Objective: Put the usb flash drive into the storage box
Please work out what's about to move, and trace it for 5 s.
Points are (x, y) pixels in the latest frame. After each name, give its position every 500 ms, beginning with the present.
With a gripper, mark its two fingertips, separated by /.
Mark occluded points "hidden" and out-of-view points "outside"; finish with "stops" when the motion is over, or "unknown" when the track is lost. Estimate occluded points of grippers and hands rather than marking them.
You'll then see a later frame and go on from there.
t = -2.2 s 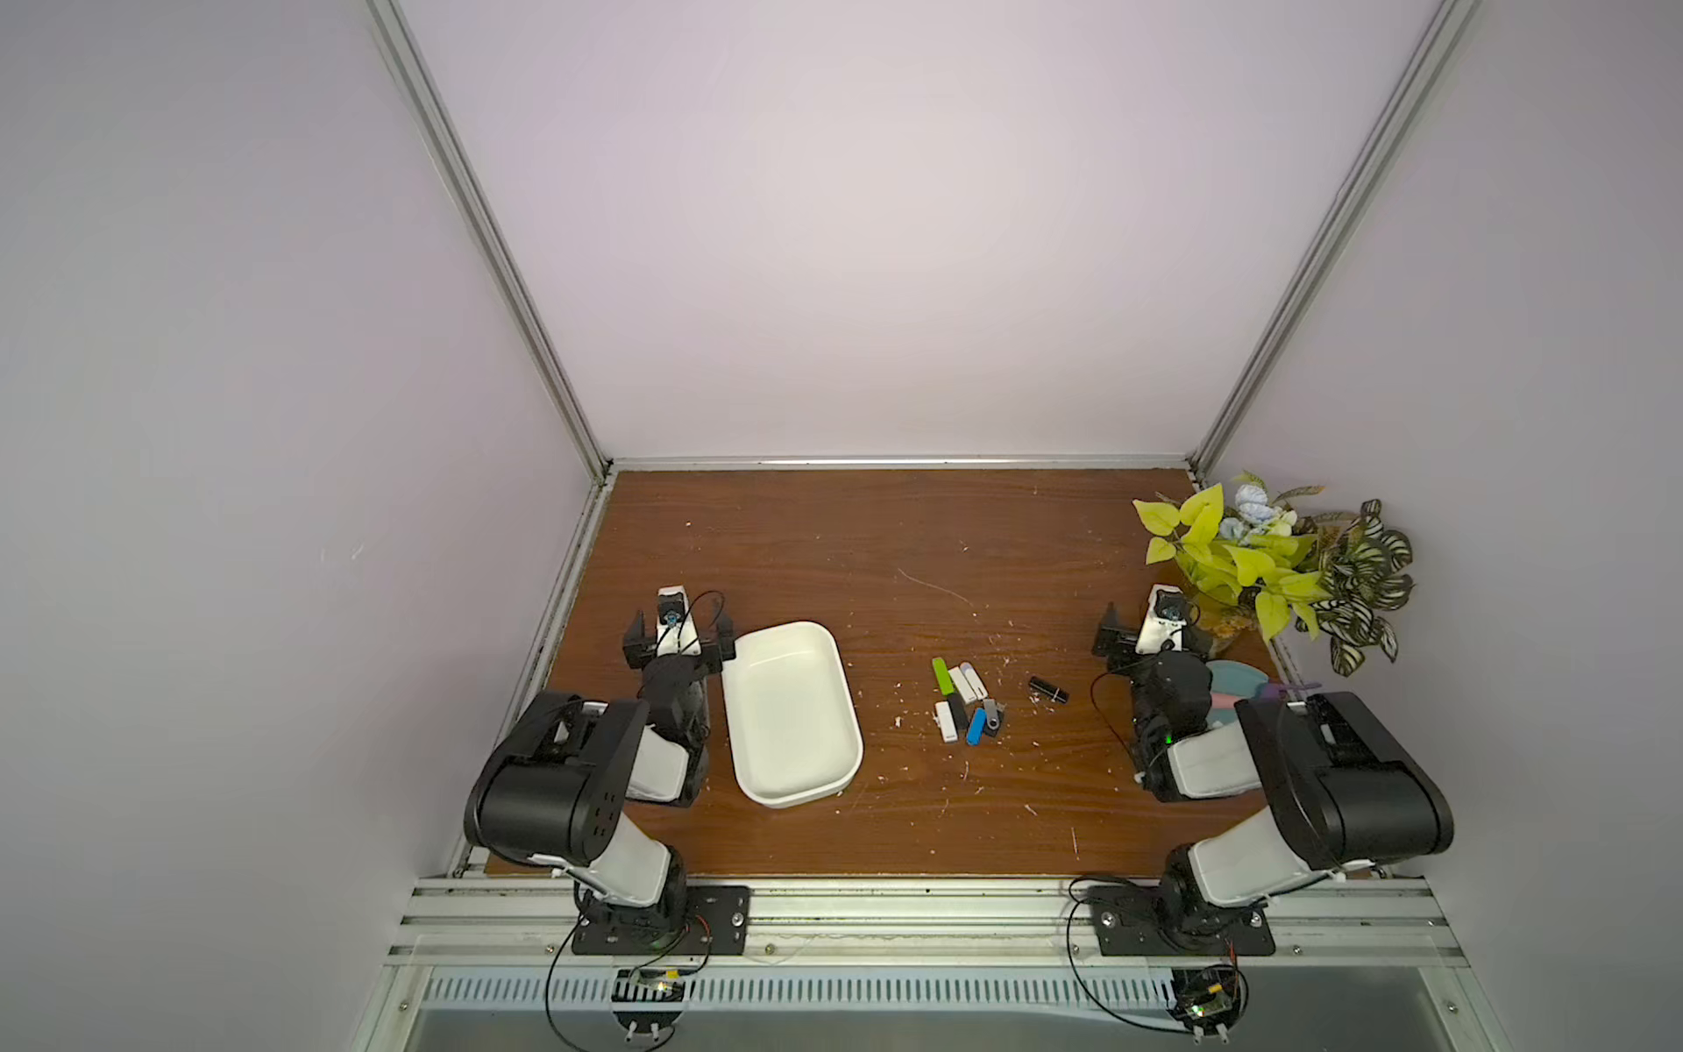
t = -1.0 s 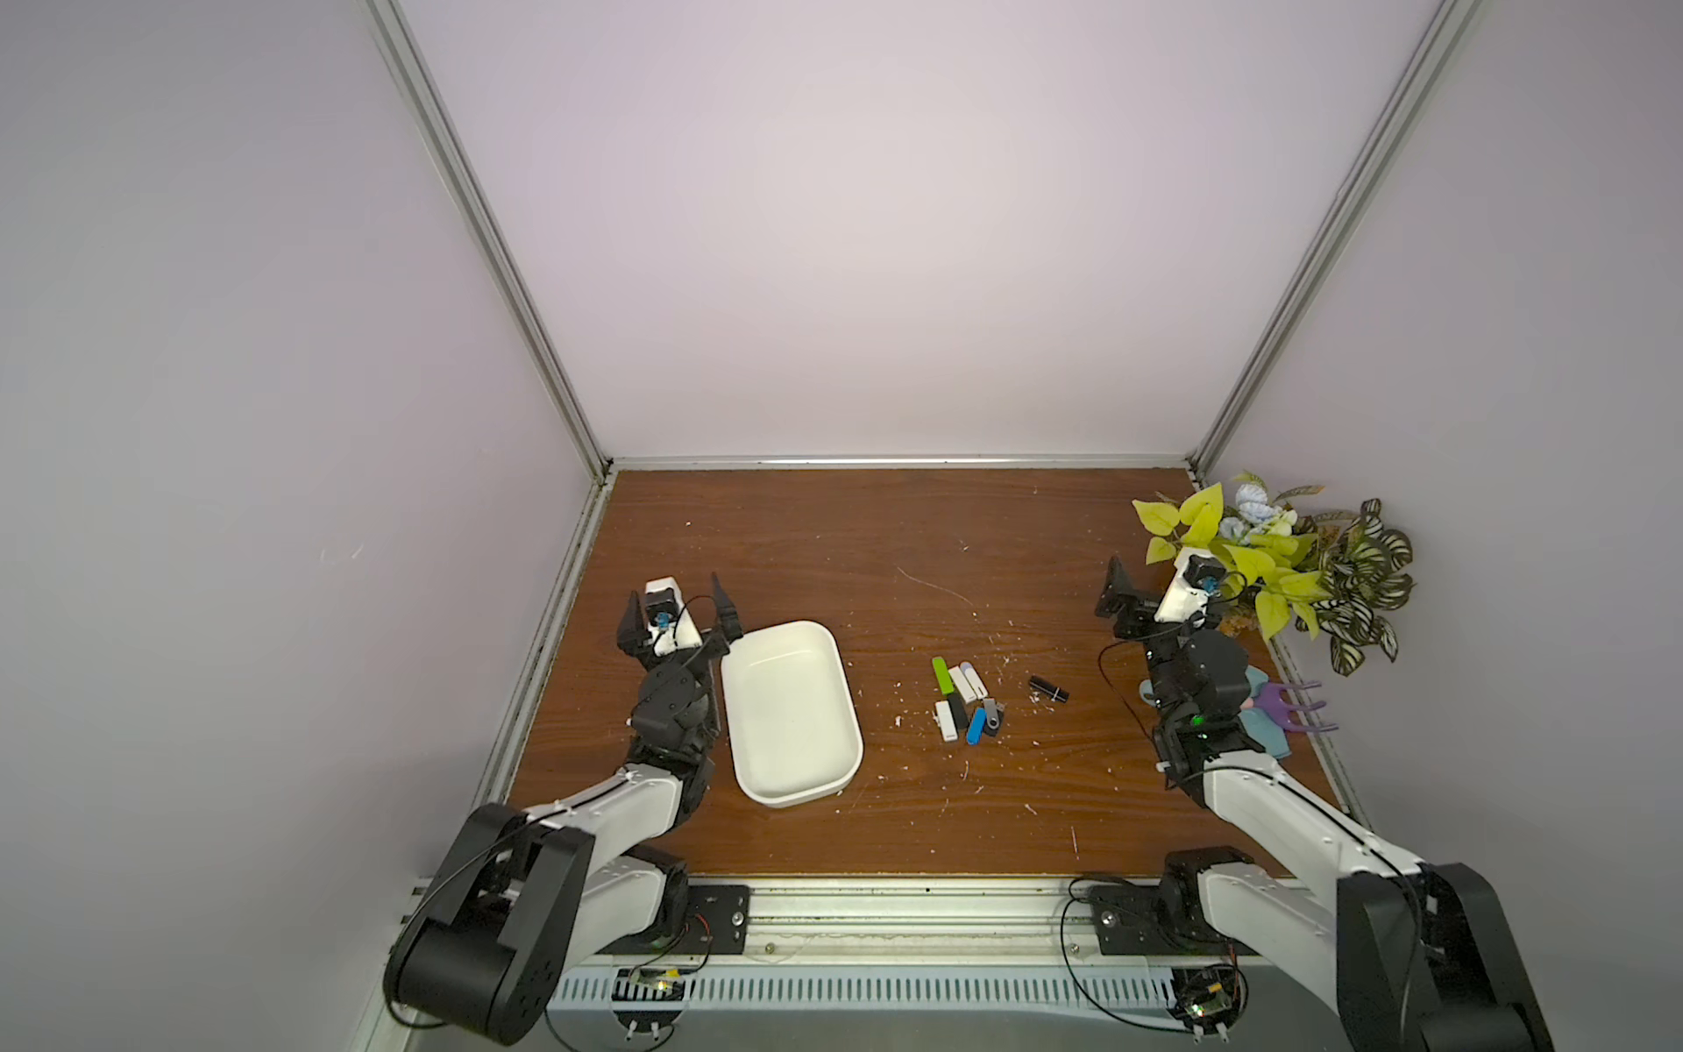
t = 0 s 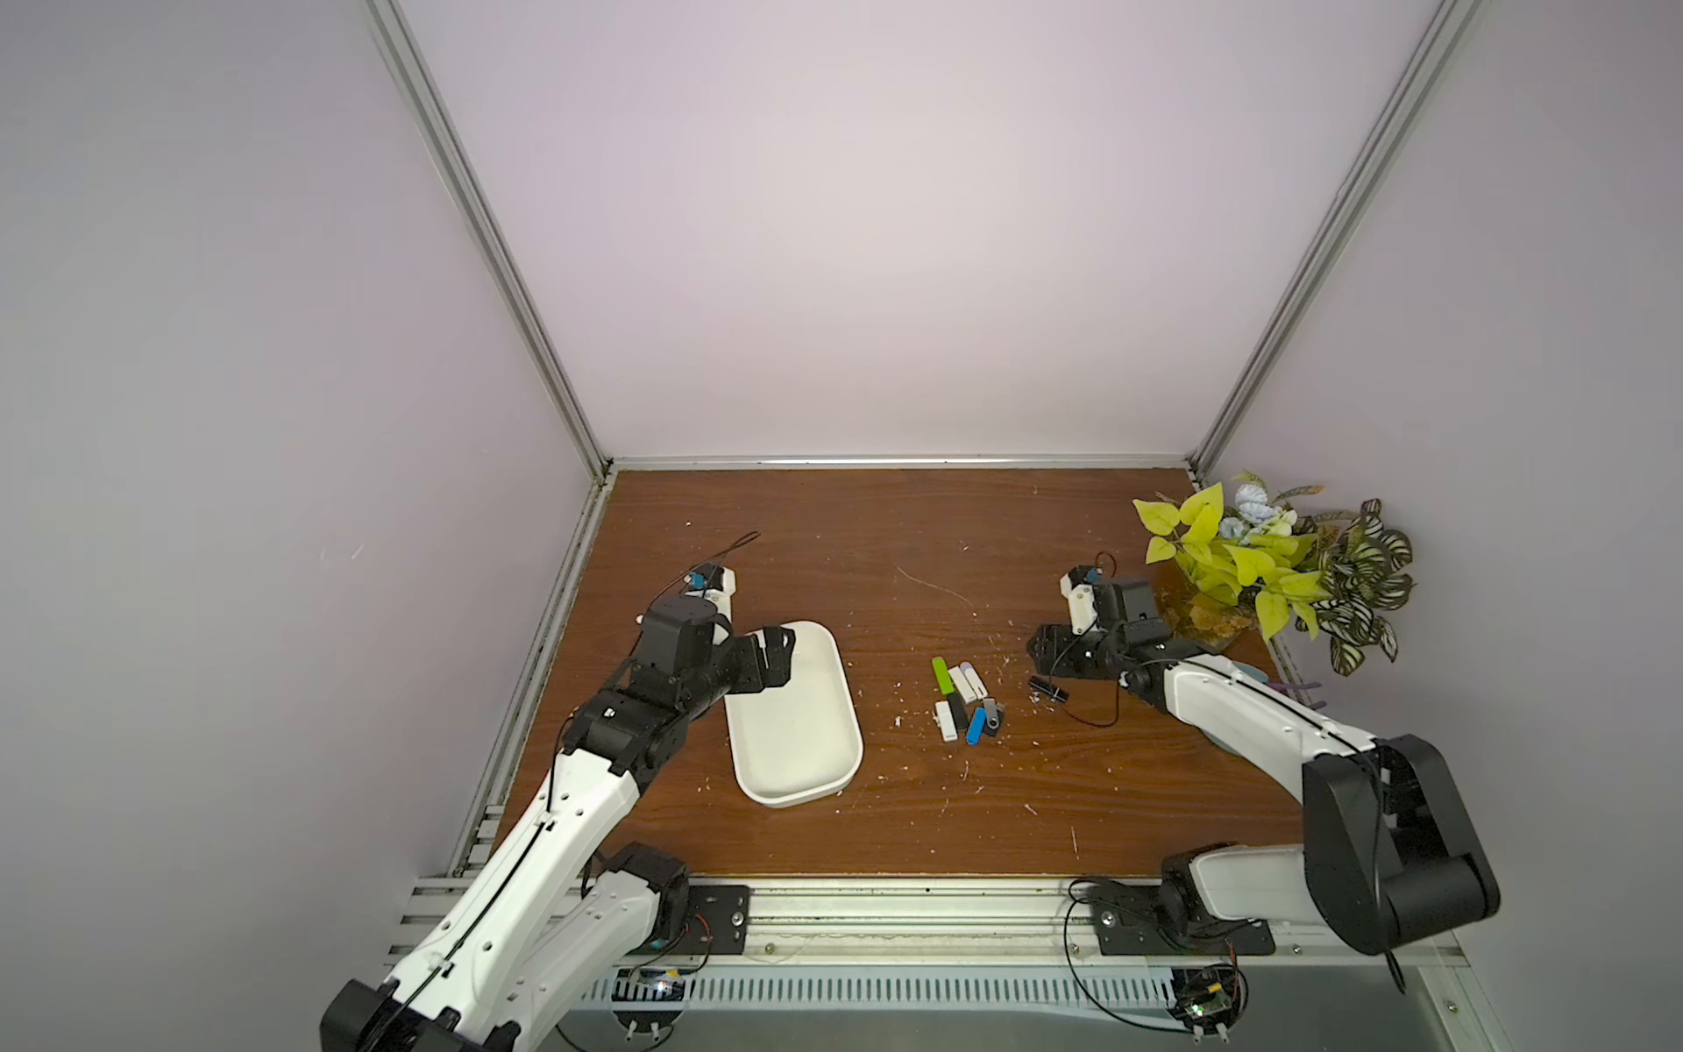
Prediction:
robot's left gripper: (731, 643)/(791, 635) (724, 651)/(784, 642) (723, 650)/(783, 641) (724, 649)/(784, 641) (722, 649)/(783, 641) (680, 650)/(747, 632) (662, 645)/(731, 624) (664, 645)/(733, 625) (665, 645)/(733, 625) (670, 645)/(737, 626) (849, 653)/(898, 660)
robot's right gripper: (1030, 645)/(1068, 648) (1025, 666)/(1061, 670) (1022, 698)/(1054, 700) (1030, 698)/(1057, 700) (1038, 692)/(1048, 693) (972, 650)/(982, 649) (821, 665)/(830, 661) (781, 670)/(791, 667) (800, 663)/(816, 658) (795, 637)/(823, 629) (1076, 627)/(1104, 636)

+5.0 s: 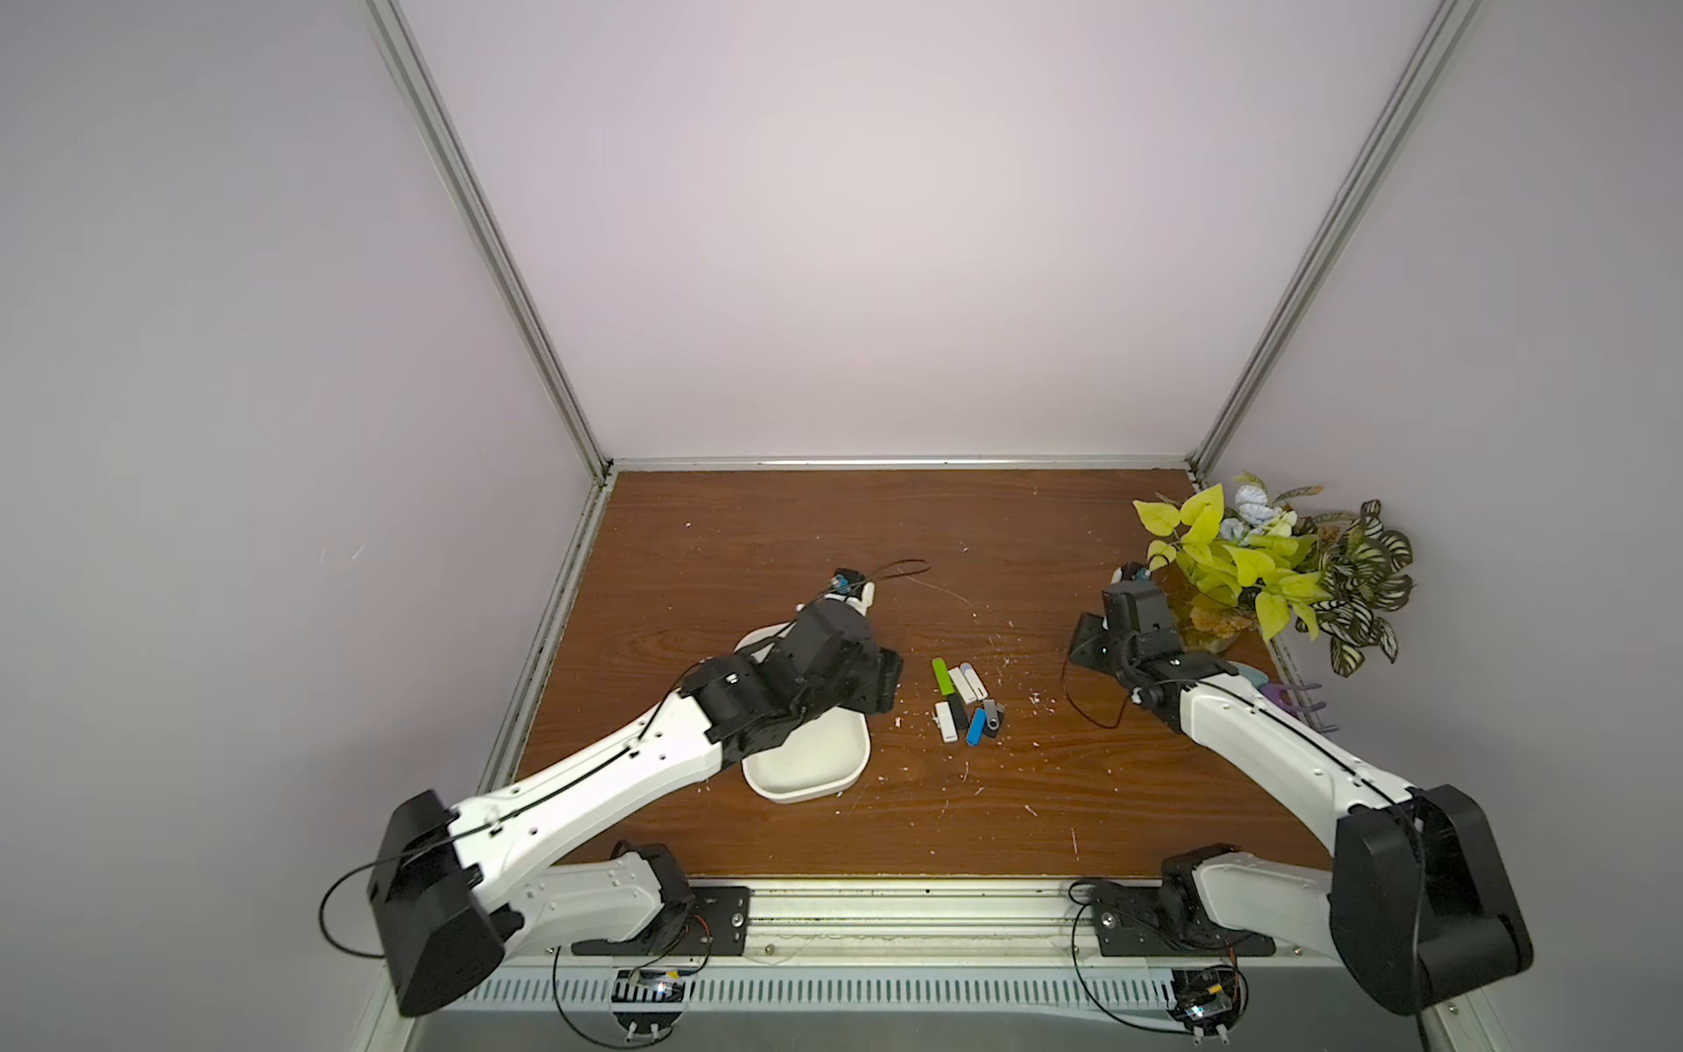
robot's left gripper: (849, 653)/(898, 660) (981, 706)/(1014, 719) (1003, 724)/(1033, 737) (978, 716)/(1003, 725) (960, 711)/(980, 716) (955, 712)/(971, 716) (962, 715)/(976, 719) (964, 713)/(971, 715) (967, 663)/(974, 665) (825, 707)/(832, 707) (833, 723)/(838, 722)

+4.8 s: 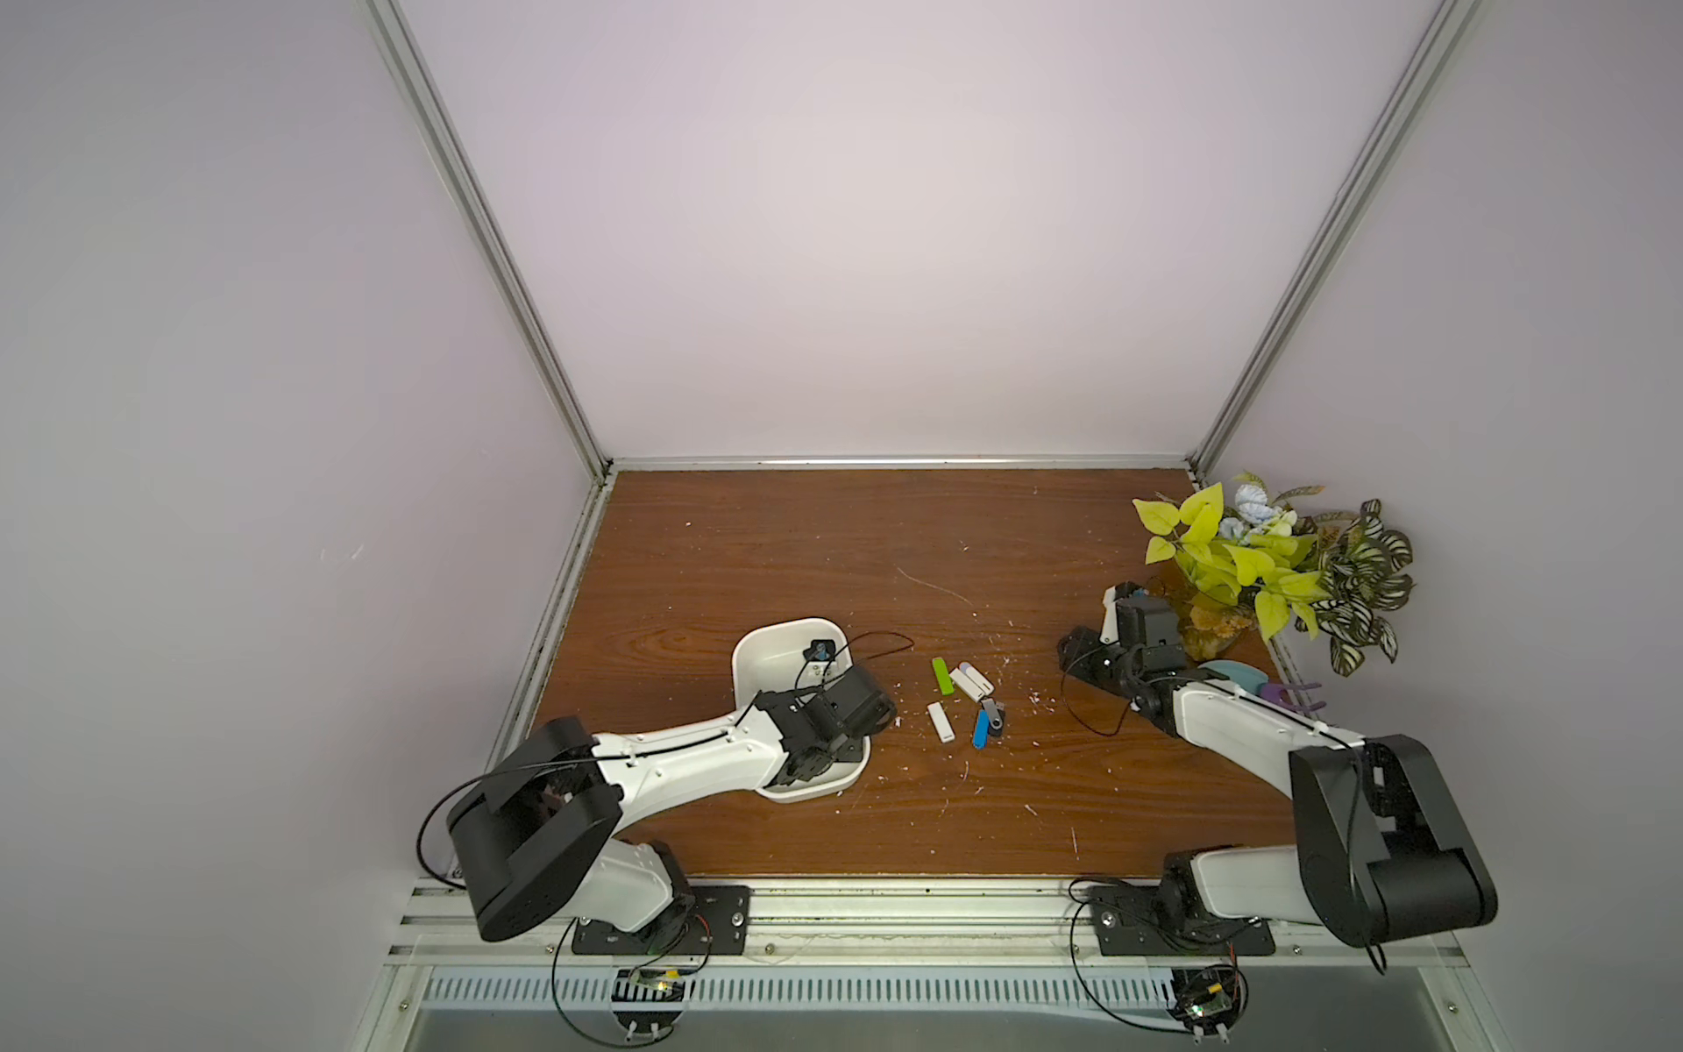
robot's left gripper: (829, 726)/(835, 726) (834, 716)/(851, 714) (818, 666)/(849, 663) (782, 679)/(816, 679) stops
robot's right gripper: (1060, 643)/(1084, 654) (1057, 645)/(1082, 657) (1034, 647)/(1064, 656) (986, 708)/(1020, 711) (986, 717)/(1015, 720) (989, 712)/(1005, 713) stops

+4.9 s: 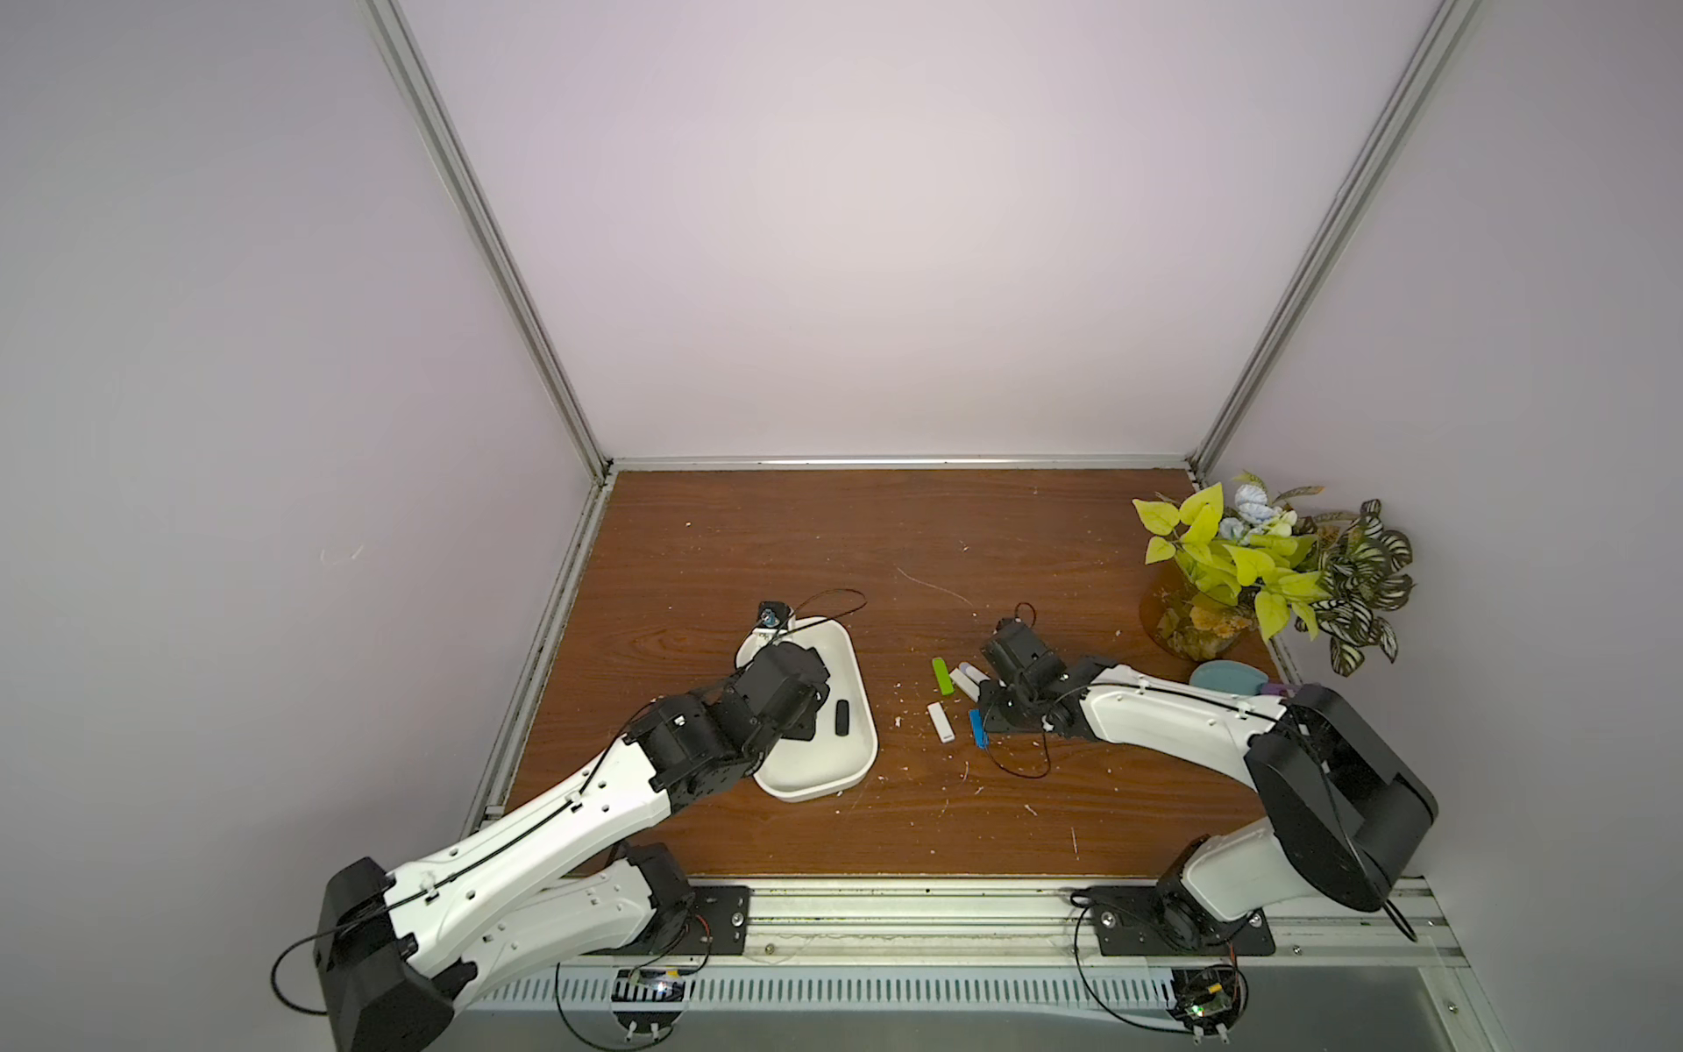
robot's left gripper: (776, 681)/(811, 682) (776, 682)/(812, 683) (764, 673)/(800, 672) (728, 664)/(767, 661) (725, 664)/(765, 660) (727, 665)/(768, 662) (724, 664)/(765, 660) (830, 660)/(867, 660) (963, 669)/(994, 667) (982, 672)/(1011, 669) (979, 679)/(1008, 677)
robot's right gripper: (984, 709)/(1004, 709) (986, 709)/(997, 708) (951, 659)/(962, 658) (810, 686)/(821, 683) (810, 716)/(821, 712) (810, 712)/(825, 707) (802, 694)/(824, 688) (1044, 606)/(1071, 615) (1076, 639)/(1101, 652) (1070, 632)/(1094, 643) (1067, 630)/(1091, 642)

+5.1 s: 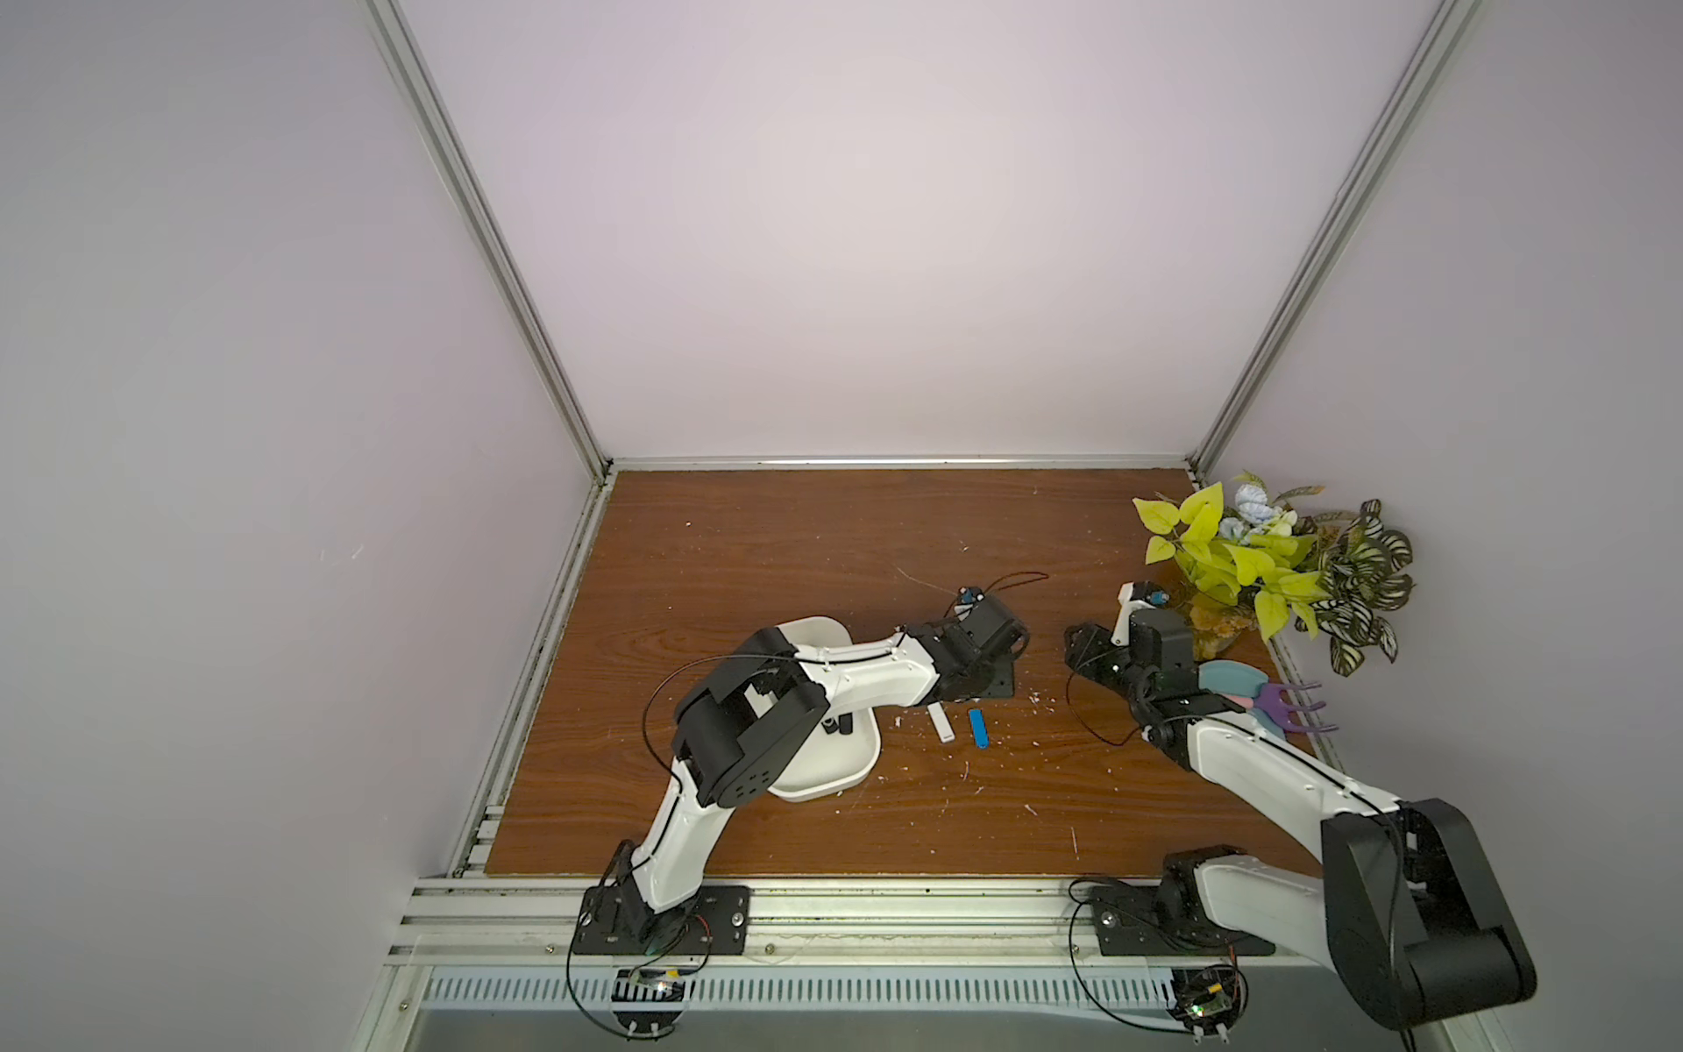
robot's left gripper: (982, 677)/(1011, 675) (984, 668)/(1012, 666) (979, 664)/(996, 666) (985, 663)/(991, 665) (975, 607)/(981, 608) (794, 650)/(799, 649) (799, 669)/(804, 668) (812, 659)/(817, 658) (820, 658)/(825, 657) (810, 662)/(815, 661) (795, 659)/(824, 650)

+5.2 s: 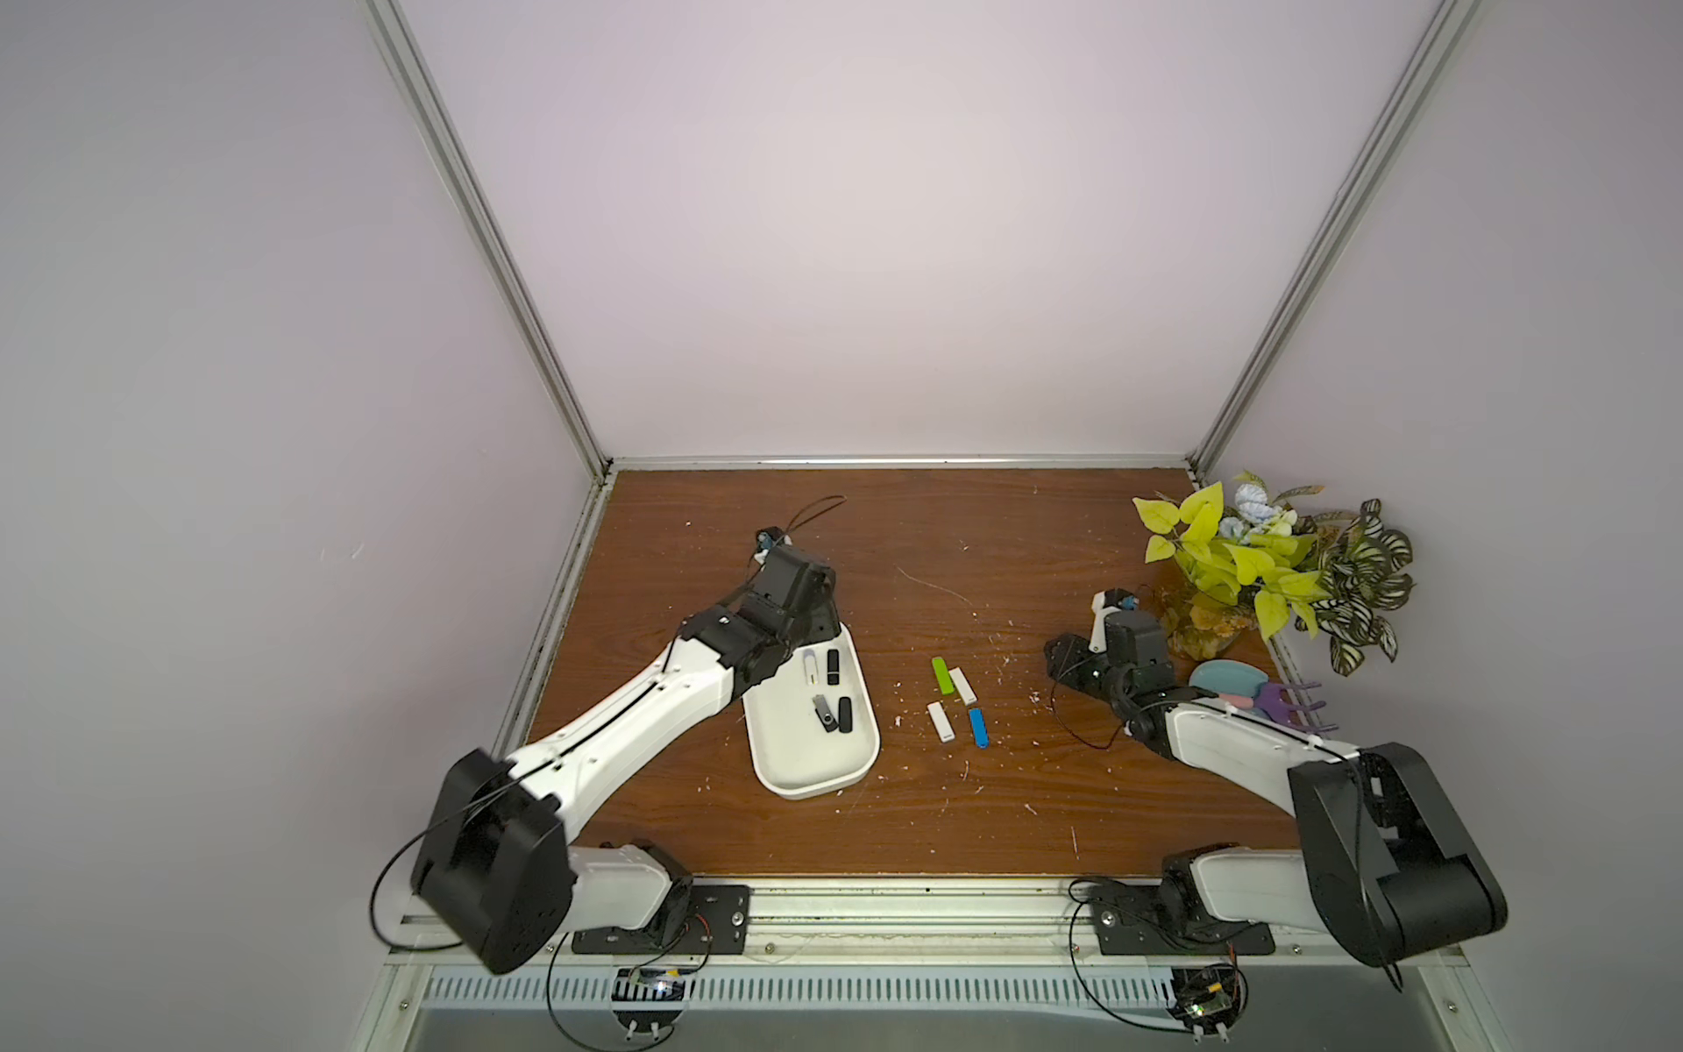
white flash drive: (963, 686) hidden hidden hidden hidden hidden hidden hidden hidden hidden (792, 676)
robot's left gripper: (787, 615)/(827, 603) (703, 648)/(758, 637) (694, 655)/(751, 643) (690, 654)/(747, 642) (690, 654)/(747, 642) (672, 651)/(729, 637) (658, 652)/(716, 634) (661, 653)/(719, 636) (663, 653)/(721, 636) (664, 653)/(722, 636) (706, 658)/(757, 647)
robot's right gripper: (1046, 646)/(1070, 656) (961, 666)/(990, 664) (952, 700)/(980, 692) (947, 684)/(962, 679) (959, 679)/(969, 676) (821, 636)/(831, 633) (764, 680)/(774, 678) (777, 668)/(787, 666) (778, 667)/(800, 662) (781, 644)/(805, 638) (1005, 623)/(1042, 626)

